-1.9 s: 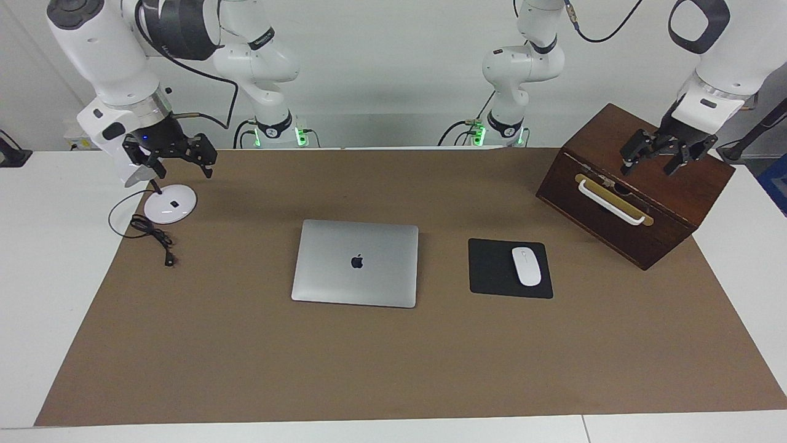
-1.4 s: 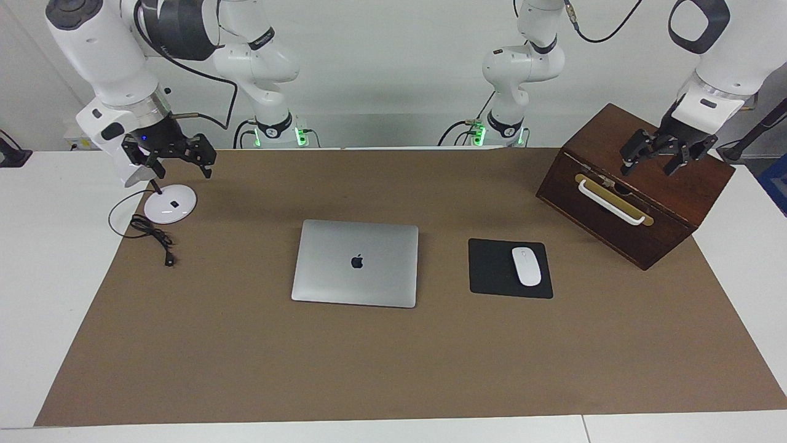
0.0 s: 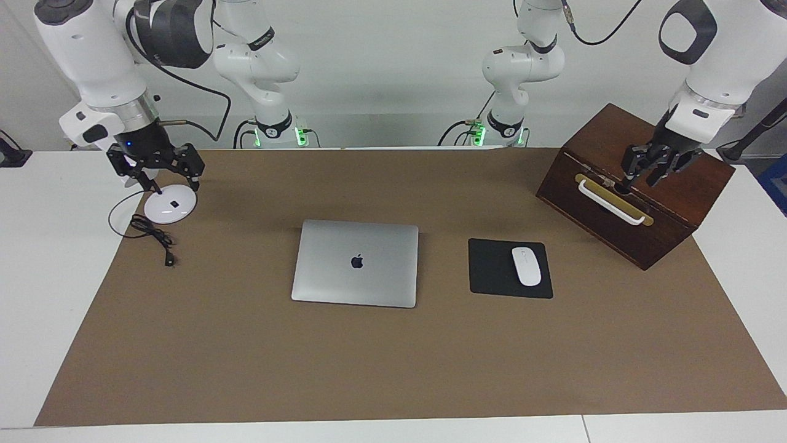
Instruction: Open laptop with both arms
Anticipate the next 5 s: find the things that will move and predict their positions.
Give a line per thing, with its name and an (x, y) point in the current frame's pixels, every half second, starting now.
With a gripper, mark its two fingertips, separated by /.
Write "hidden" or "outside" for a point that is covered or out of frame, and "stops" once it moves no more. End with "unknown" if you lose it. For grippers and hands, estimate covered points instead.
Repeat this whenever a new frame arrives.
robot's left gripper: (627, 184)/(651, 183) (641, 193)/(642, 193) (626, 221)/(626, 221) (571, 242)/(572, 242) (510, 229)/(510, 229) (472, 214)/(473, 214) (457, 214)/(457, 214) (440, 225)/(440, 225) (434, 230)/(434, 230) (434, 232)/(434, 232) (429, 228)/(429, 228)
robot's right gripper: (150, 189)/(194, 189) (142, 233)/(184, 233) (221, 261)/(253, 260) (294, 244)/(316, 243) (327, 226)/(344, 227) (338, 223)/(356, 224) (341, 223)/(358, 224) (349, 224)/(367, 225) (361, 219)/(380, 219) stops

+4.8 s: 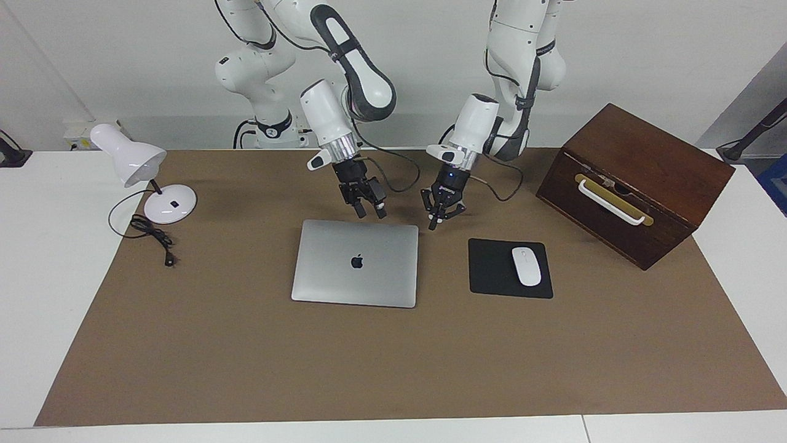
robot's left gripper: (431, 230)/(432, 230) (426, 225)/(426, 226) (416, 221)/(416, 221) (411, 230)/(411, 230) (410, 232)/(410, 233) (407, 238)/(408, 238) stops

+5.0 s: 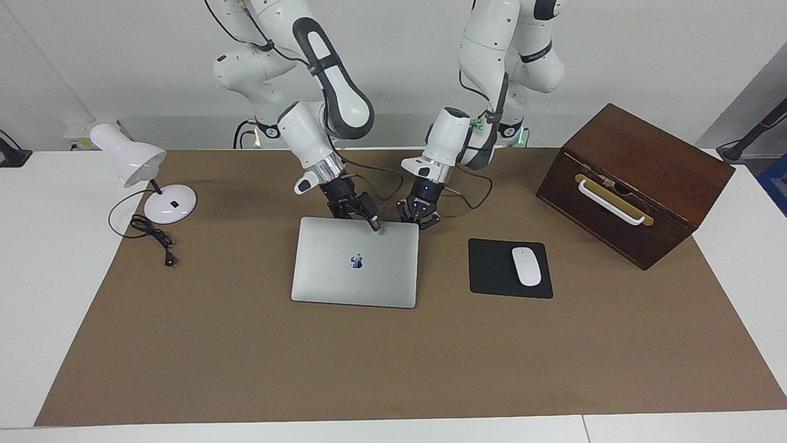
robot's right gripper: (357, 231)/(377, 230) (369, 227)/(389, 225) (374, 228)/(394, 225) (378, 236)/(397, 233) (384, 246)/(404, 240) (384, 253)/(405, 245) (381, 262)/(403, 253) (368, 271)/(391, 262) (367, 272)/(392, 264) (294, 292)/(328, 289) (201, 276)/(246, 272)

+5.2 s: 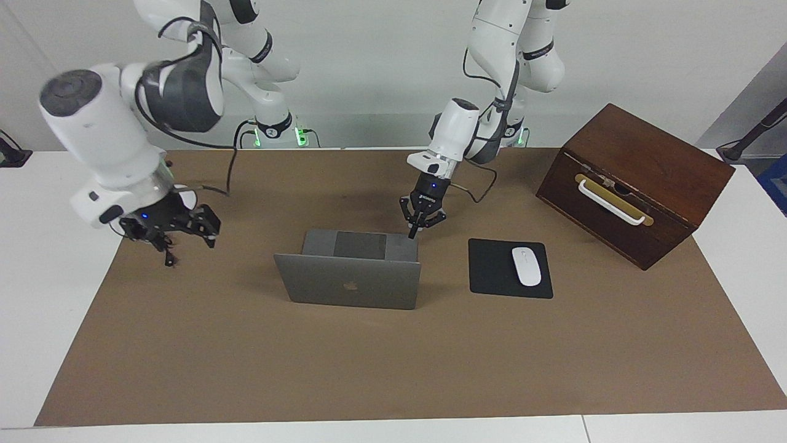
robot's left gripper: (411, 238)/(411, 238) (432, 216)/(433, 216) (487, 192)/(488, 192) (544, 191)/(557, 192) (594, 177)/(630, 175) (623, 162)/(662, 160) (632, 157)/(671, 154) (615, 156)/(653, 154) (604, 156)/(640, 154) stops
robot's right gripper: (164, 247)/(210, 244) (116, 160)/(163, 161) (135, 163)/(180, 163) (135, 164)/(180, 164) (142, 165)/(185, 164) (143, 161)/(187, 160) (145, 160)/(189, 158) (144, 161)/(189, 159) (147, 163)/(193, 160) stops

